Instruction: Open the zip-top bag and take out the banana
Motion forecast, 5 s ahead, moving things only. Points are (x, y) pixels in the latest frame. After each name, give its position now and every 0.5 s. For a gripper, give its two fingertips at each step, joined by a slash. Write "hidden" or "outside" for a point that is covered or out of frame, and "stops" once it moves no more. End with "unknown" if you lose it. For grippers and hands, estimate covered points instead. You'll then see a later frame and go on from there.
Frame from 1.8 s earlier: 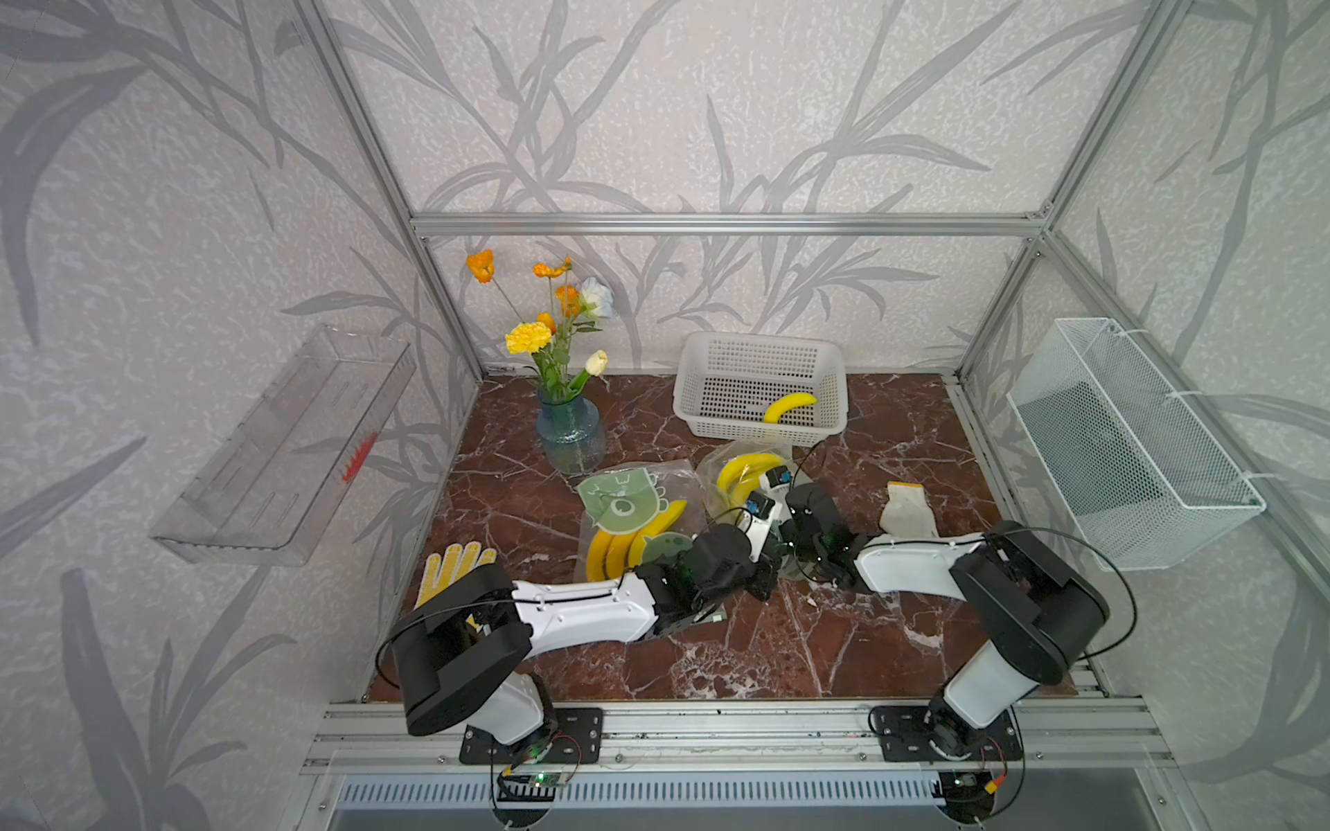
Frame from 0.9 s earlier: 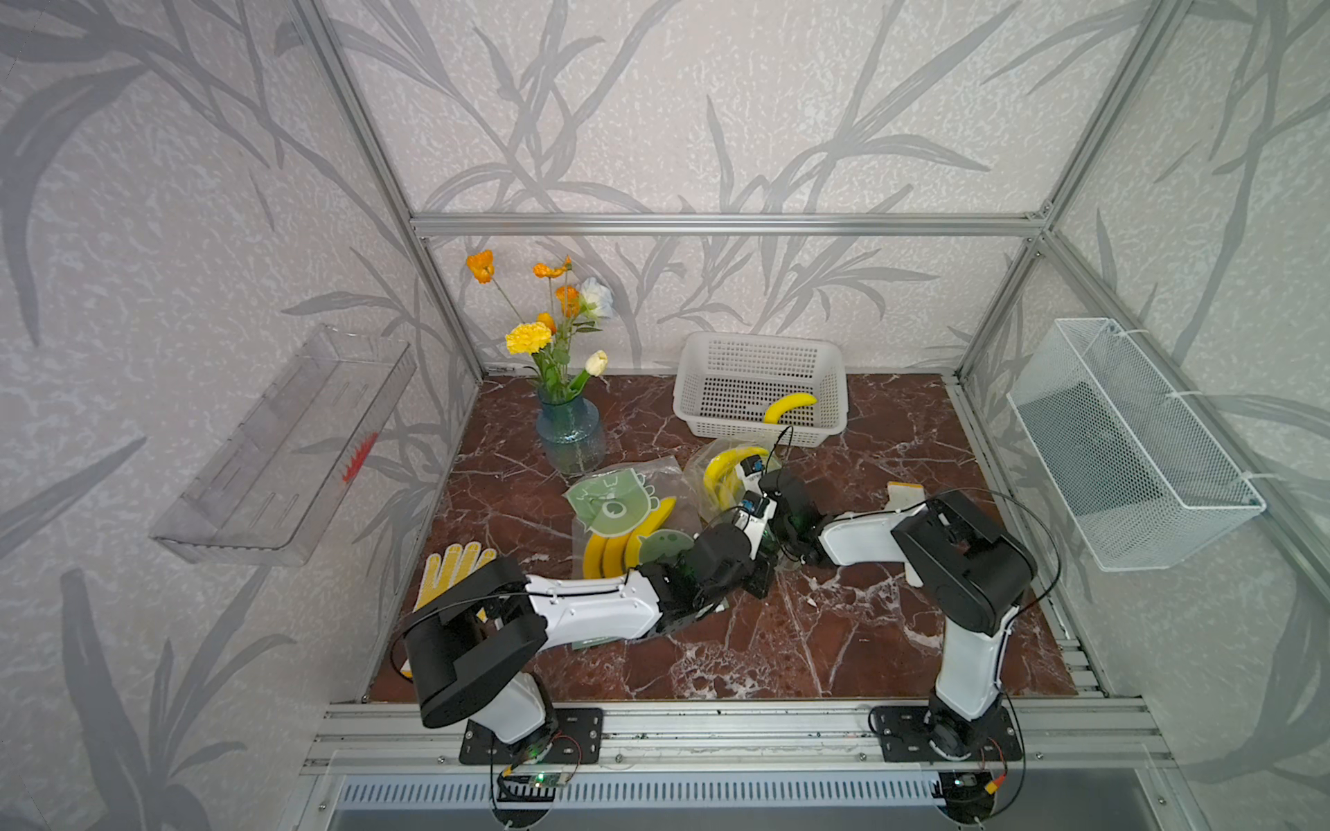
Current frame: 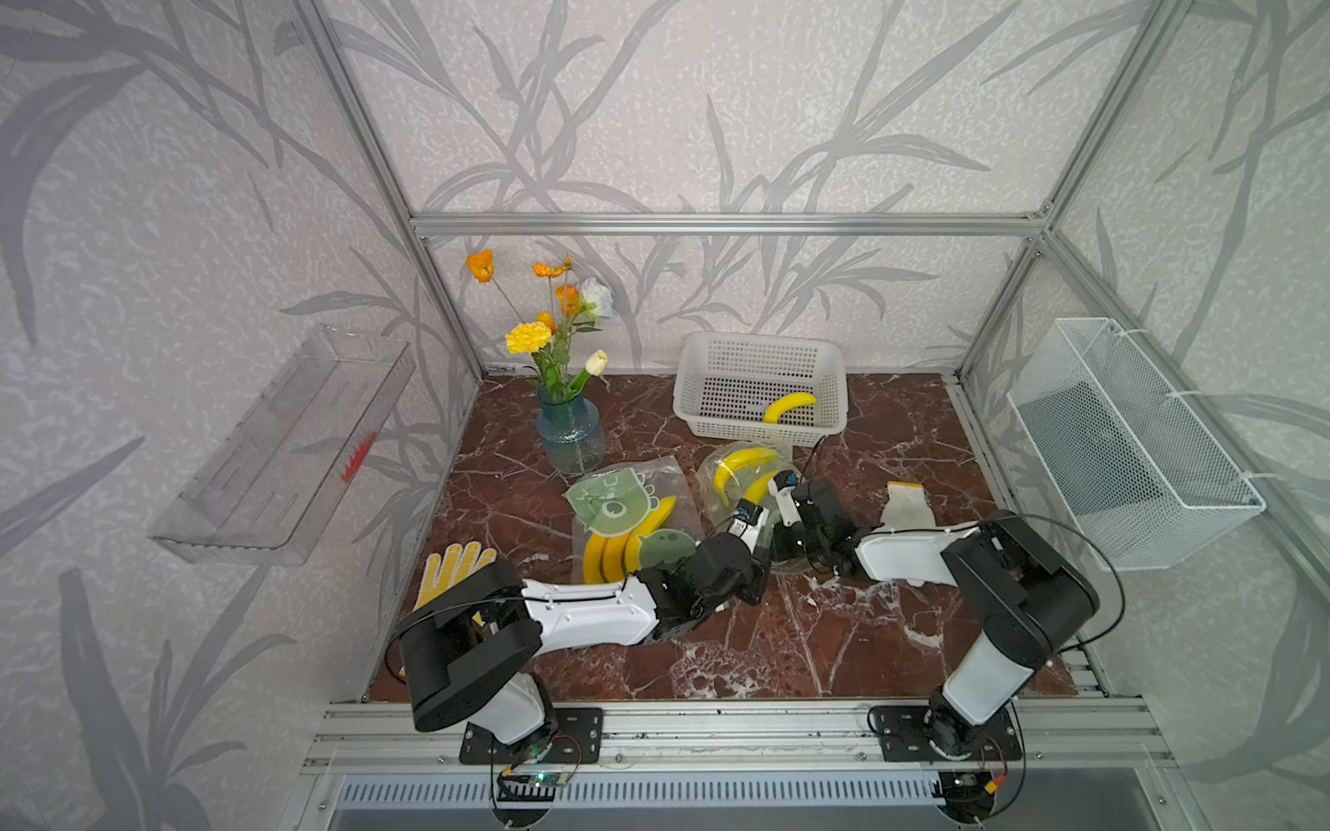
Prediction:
clear zip-top bag with green print: (761, 501) (788, 507) (789, 501) (791, 497) stops
single yellow banana: (758, 484) (781, 507) (786, 520) (791, 532) (796, 536) (802, 499) (775, 404) (762, 389) stops
small yellow banana bunch: (740, 465) (781, 463) (784, 459) stops
robot's left gripper: (765, 551)/(766, 552) (761, 544)/(762, 545) (764, 541)/(766, 541) (756, 533)/(758, 534) (757, 529)/(758, 530) (762, 530)/(763, 531) (774, 532)/(775, 532) (773, 535)/(775, 535) (771, 534)/(773, 535) (771, 529)/(773, 530) (776, 523)/(777, 524)
robot's right gripper: (761, 534)/(763, 534) (777, 541)/(778, 541) (780, 557)/(781, 557) (787, 571)/(788, 570) (797, 581)/(798, 580) (806, 544)/(807, 543) (776, 432)/(778, 431) (763, 406)/(764, 405) (771, 416)/(787, 414) (805, 438)/(831, 432) (799, 535)/(822, 528)

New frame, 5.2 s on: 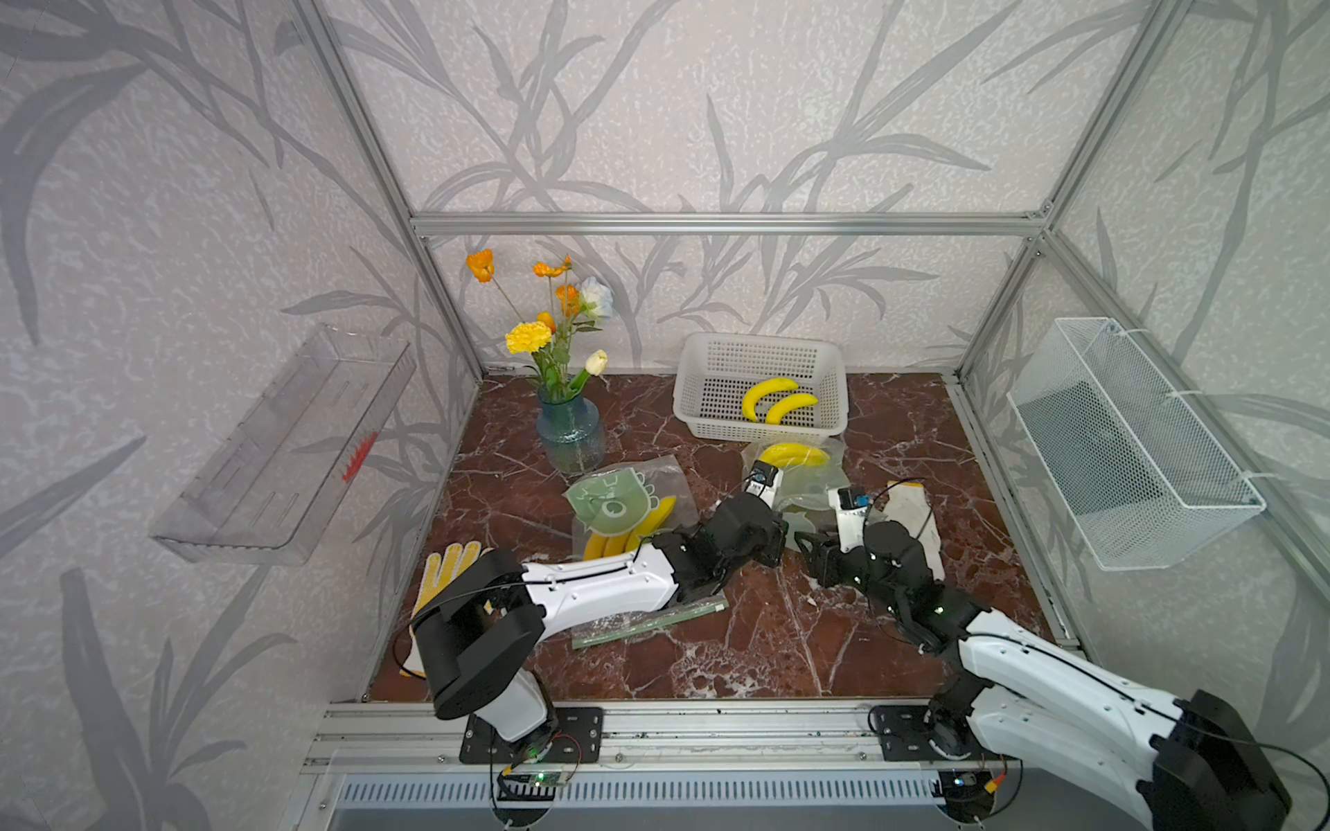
clear zip-top bag with green print: (798, 494) (792, 503) (784, 507) (780, 507) (765, 505) (744, 505) (736, 509) (755, 514) stops
clear zip-top bag with green print: (640, 548) (640, 548) (640, 548) (640, 548) (640, 548) (624, 559) (603, 573) stops
small yellow banana bunch: (792, 457) (786, 460) (776, 462) (763, 463) (744, 467) (706, 484) (690, 501) (717, 493) (740, 487) (730, 492) (725, 492)
three orange-yellow bananas: (621, 546) (621, 546) (621, 546) (621, 546) (621, 546) (607, 557) (586, 578) stops
robot's left gripper: (780, 517)/(781, 518) (793, 519)/(795, 520) (795, 520)/(797, 520) (798, 530)/(799, 531) (800, 543)/(801, 544) (805, 545)/(807, 546) (807, 545)/(808, 546) (828, 558)/(829, 559) (786, 535)/(825, 569) (674, 482)/(704, 480) (691, 487)/(712, 483)
robot's right gripper: (796, 535)/(818, 530) (775, 533)/(802, 530) (772, 527)/(802, 524) (764, 514)/(793, 514) (737, 512)/(761, 508) (718, 519)/(738, 510) (711, 533)/(729, 520) (759, 528)/(783, 520) (770, 530)/(795, 524) (760, 531)/(781, 523) (755, 530)/(776, 521)

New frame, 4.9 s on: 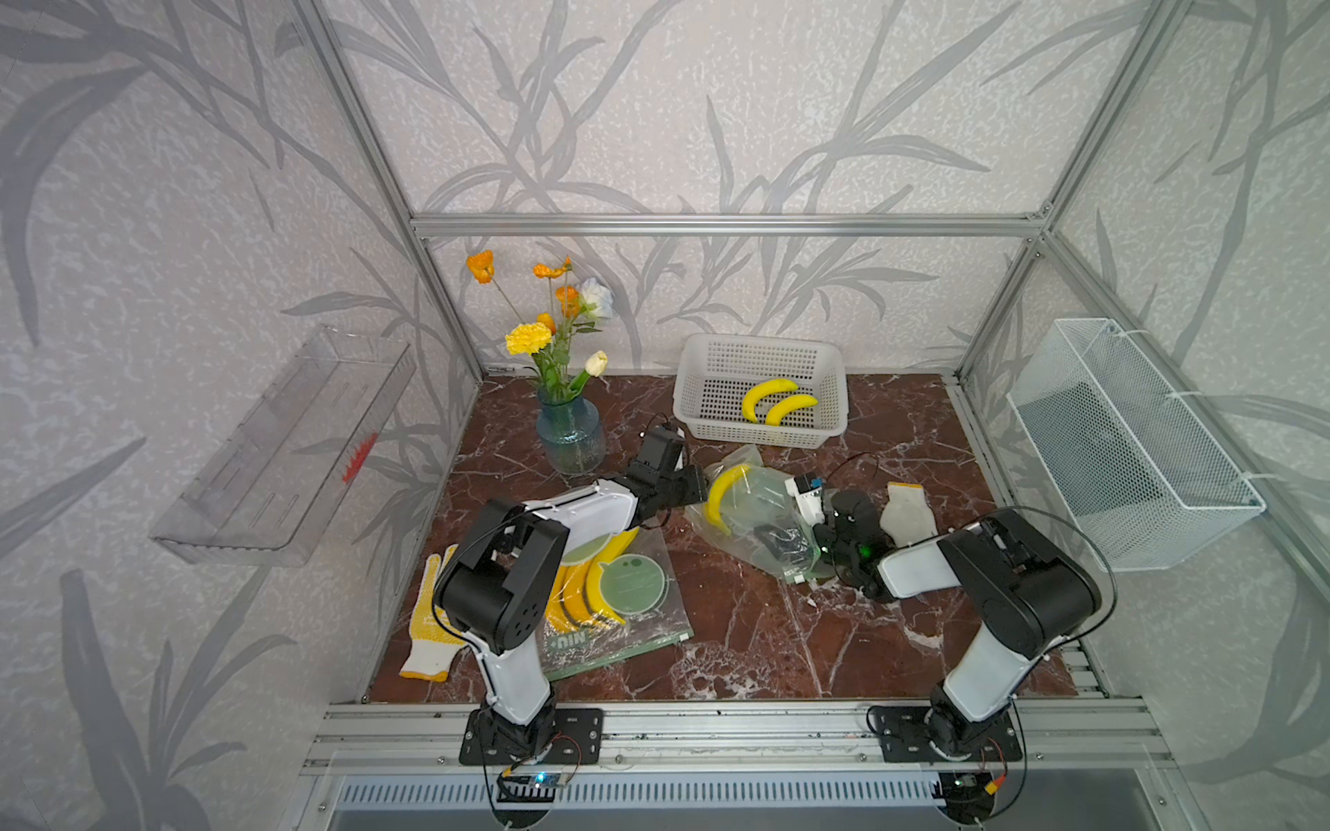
clear zip-top bag with green print: (758, 515) (762, 513) (758, 510) (755, 507) (756, 508) (767, 513) (775, 515) (798, 515) (812, 521) stops
small yellow banana bunch: (723, 492) (730, 492) (737, 487) (738, 486) (742, 486) (761, 503) (792, 542) (825, 546) (848, 519) (841, 452) (781, 395)
robot's left gripper: (690, 486)/(711, 483) (711, 490)/(712, 490) (723, 479)/(724, 479) (726, 477)/(727, 477) (728, 475)/(729, 475) (730, 467)/(731, 467) (742, 454)/(744, 454) (766, 448)/(768, 448) (781, 443)/(792, 447) (737, 426)/(783, 440) (672, 442)/(724, 456)
robot's right gripper: (755, 530)/(776, 521) (751, 527)/(771, 517) (728, 521)/(746, 505) (736, 531)/(755, 516) (738, 524)/(748, 517) (761, 535)/(763, 533) (793, 574)/(795, 573) (824, 587)/(826, 585) (840, 559)/(842, 557) (831, 487)/(834, 486) (775, 412)/(777, 411)

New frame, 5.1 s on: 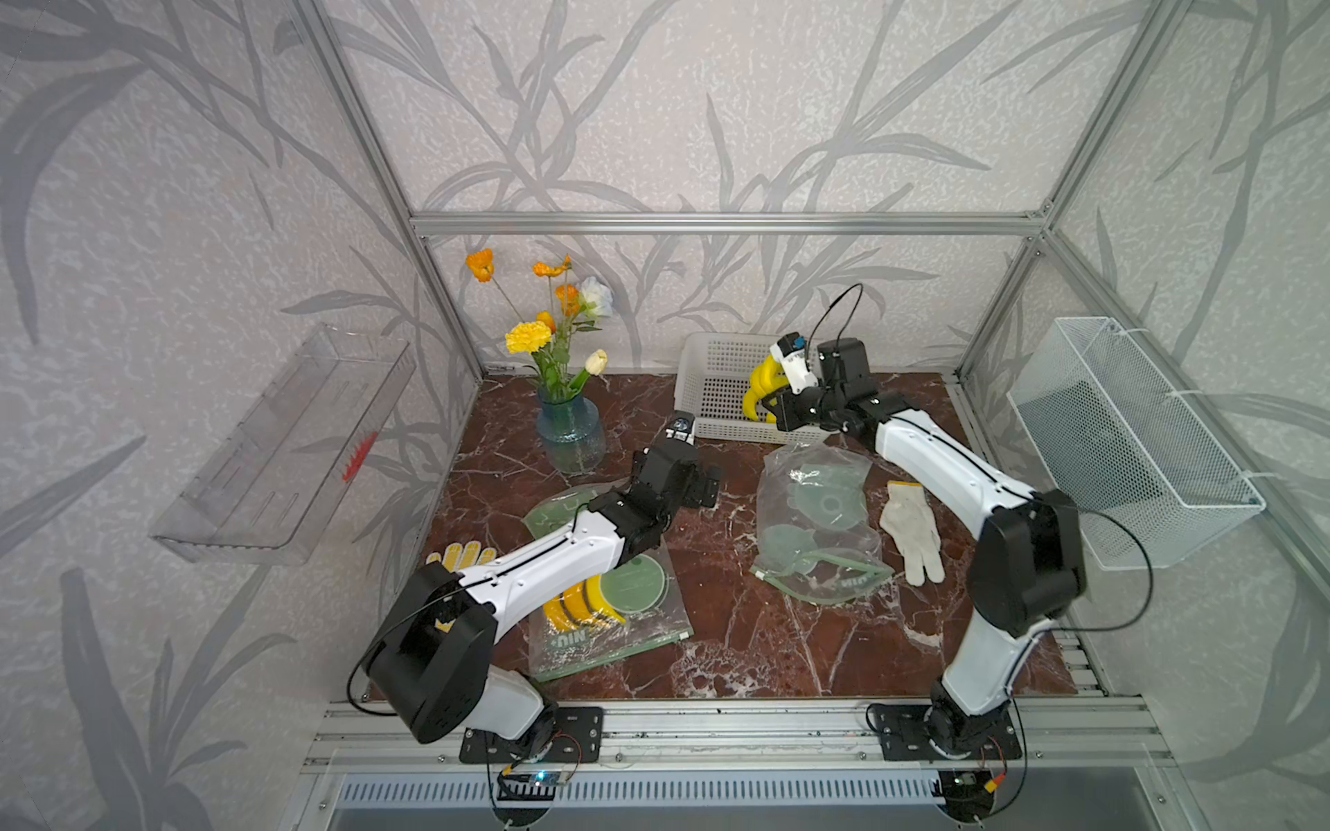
clear zip-top bag with green print: (819, 524) (819, 524) (819, 524) (819, 524) (819, 524) (819, 524) (819, 524) (819, 525) (821, 529) (827, 536) (833, 546)
clear zip-top bag with green print: (603, 573) (603, 573) (603, 573) (603, 573) (603, 573) (603, 573) (607, 570) (626, 554) (647, 539) stops
three orange-yellow bananas: (586, 578) (586, 578) (586, 578) (586, 578) (586, 578) (586, 578) (590, 574) (612, 558) (634, 543) stops
robot's left gripper: (661, 455)/(713, 468) (634, 479)/(688, 488) (569, 507)/(621, 498) (493, 543)/(542, 512) (511, 558)/(549, 529) (515, 555)/(552, 527) (517, 556)/(555, 528) (536, 555)/(573, 530) (597, 534)/(640, 533) (670, 555)/(700, 581) (685, 578)/(695, 615)
robot's right gripper: (764, 401)/(766, 401) (758, 408)/(772, 406) (715, 431)/(736, 422) (671, 506)/(690, 497) (653, 498)/(671, 489) (639, 503)/(654, 494) (646, 503)/(647, 503) (682, 493)/(683, 493) (709, 484)/(710, 483) (712, 483)/(728, 479) (728, 504)/(742, 502)

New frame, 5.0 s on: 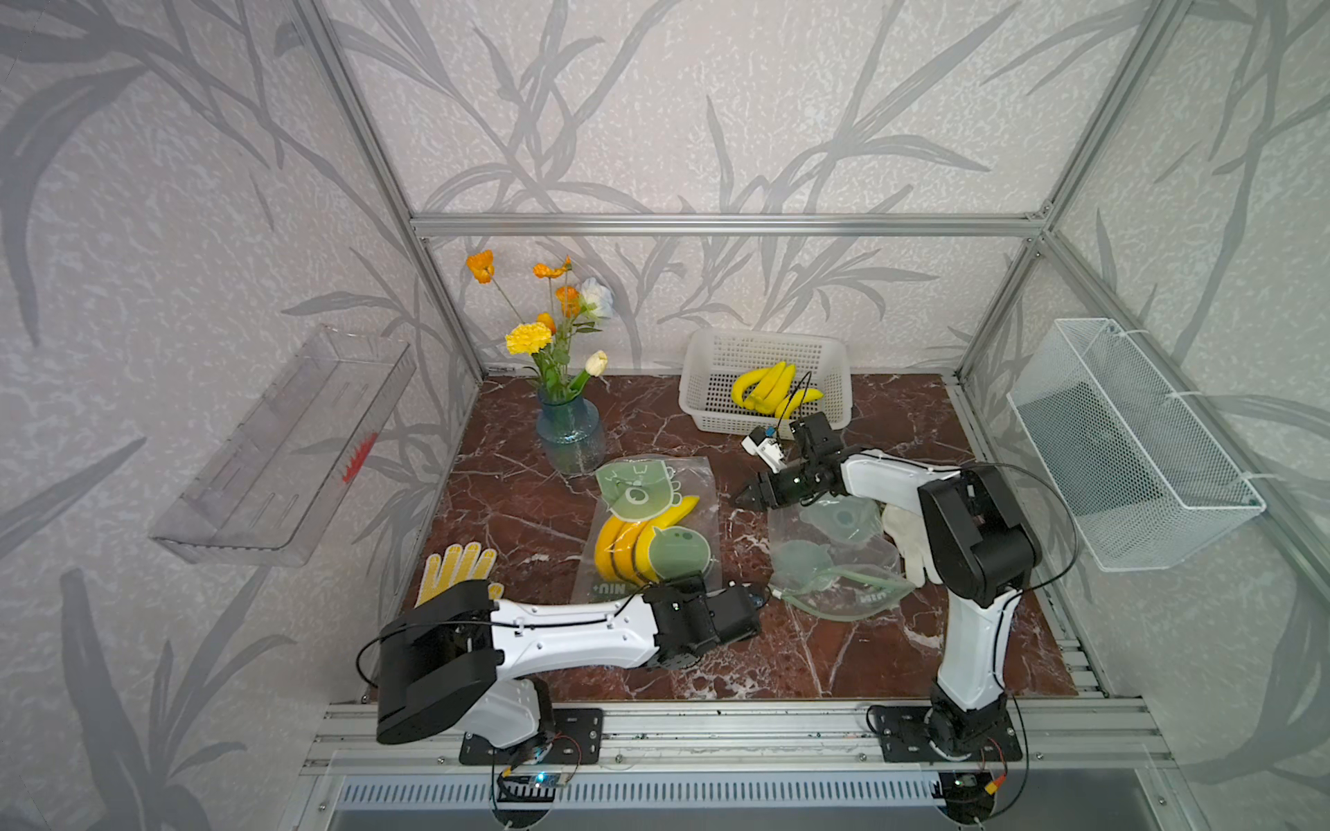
clear zip-top bag with green print: (833, 546) (858, 577) stops
clear zip-top bag with green print: (651, 538) (651, 538) (651, 538) (651, 538) (651, 538) (652, 538) (660, 540) (664, 540) (670, 541) (682, 547) (684, 548)
three orange-yellow bananas: (638, 542) (638, 542) (638, 542) (638, 542) (638, 542) (640, 542) (647, 542) (652, 542) (657, 546) (667, 553) (669, 553)
robot's left gripper: (685, 578)/(695, 615) (636, 527)/(674, 561) (553, 525)/(610, 523) (558, 558)/(613, 548) (574, 570)/(624, 557) (587, 574)/(634, 561) (593, 568)/(639, 560) (683, 564)/(719, 604) (721, 591)/(734, 634) (722, 595)/(732, 633) (723, 598)/(730, 619)
robot's right gripper: (728, 503)/(742, 502) (737, 569)/(753, 566) (721, 585)/(738, 579) (730, 607)/(752, 603) (716, 601)/(741, 597) (694, 592)/(717, 590) (711, 600)/(713, 600) (724, 589)/(725, 589) (729, 585)/(730, 585) (742, 589)/(743, 590) (742, 591)/(743, 591)

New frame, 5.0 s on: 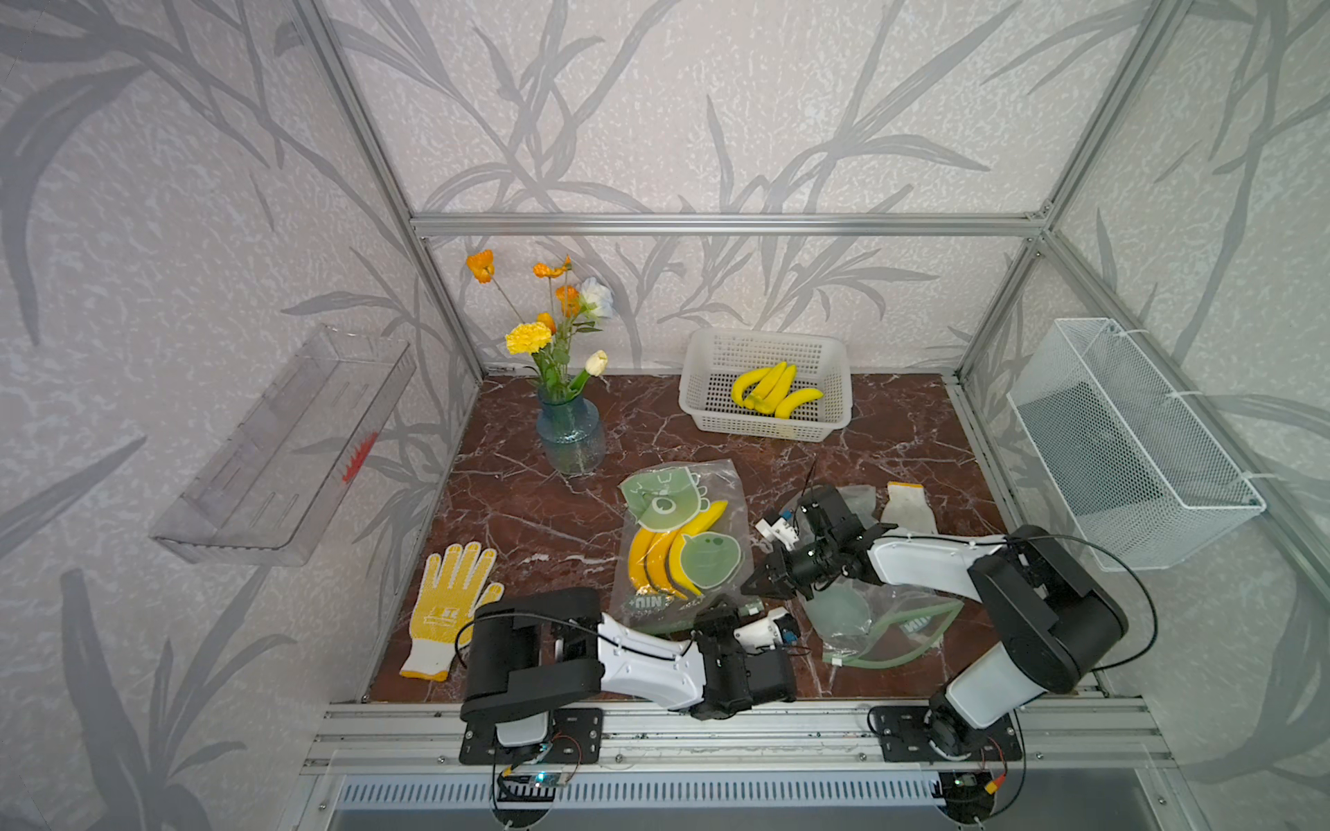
robot's left gripper: (723, 598)/(730, 619) (731, 603)/(732, 604) (728, 601)/(729, 602) (733, 590)/(734, 592) (740, 593)/(741, 594) (743, 591)/(744, 592) (742, 589)/(742, 591) (740, 588)/(741, 589) (733, 566)/(749, 586) (740, 557)/(751, 570) (743, 561)/(748, 567)
robot's right gripper: (742, 591)/(743, 591) (745, 585)/(749, 589) (747, 572)/(762, 580) (758, 559)/(768, 541) (754, 574)/(756, 552) (751, 576)/(752, 562) stops

